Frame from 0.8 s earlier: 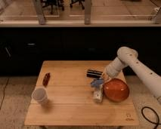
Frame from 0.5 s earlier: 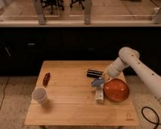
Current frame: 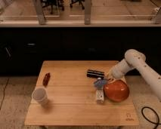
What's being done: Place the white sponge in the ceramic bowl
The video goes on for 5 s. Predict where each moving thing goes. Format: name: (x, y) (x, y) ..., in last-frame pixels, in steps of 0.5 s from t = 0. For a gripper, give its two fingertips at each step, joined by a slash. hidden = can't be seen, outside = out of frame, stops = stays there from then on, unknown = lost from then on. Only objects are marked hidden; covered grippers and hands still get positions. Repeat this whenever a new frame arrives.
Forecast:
blue sponge: (101, 83) (102, 83) (103, 83) (104, 83) (104, 83) (105, 82) (105, 82) (106, 82) (107, 82) stops
robot's right gripper: (107, 82)/(106, 81) (109, 84)/(105, 79) (109, 83)/(107, 80) (110, 84)/(107, 80) (110, 83)/(108, 80) (111, 83)/(109, 80) (111, 83)/(109, 80) (112, 84)/(109, 79) (112, 83)/(110, 79) stops

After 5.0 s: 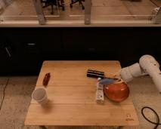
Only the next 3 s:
blue sponge: (107, 81) (108, 81) (108, 81) (109, 82) (110, 84) (111, 85) (112, 87)
robot's right gripper: (113, 83)/(111, 79) (115, 84)/(111, 77) (115, 85)/(111, 76) (115, 85)/(111, 76) (116, 86)/(111, 75) (118, 87)/(111, 74) (118, 87)/(112, 73)

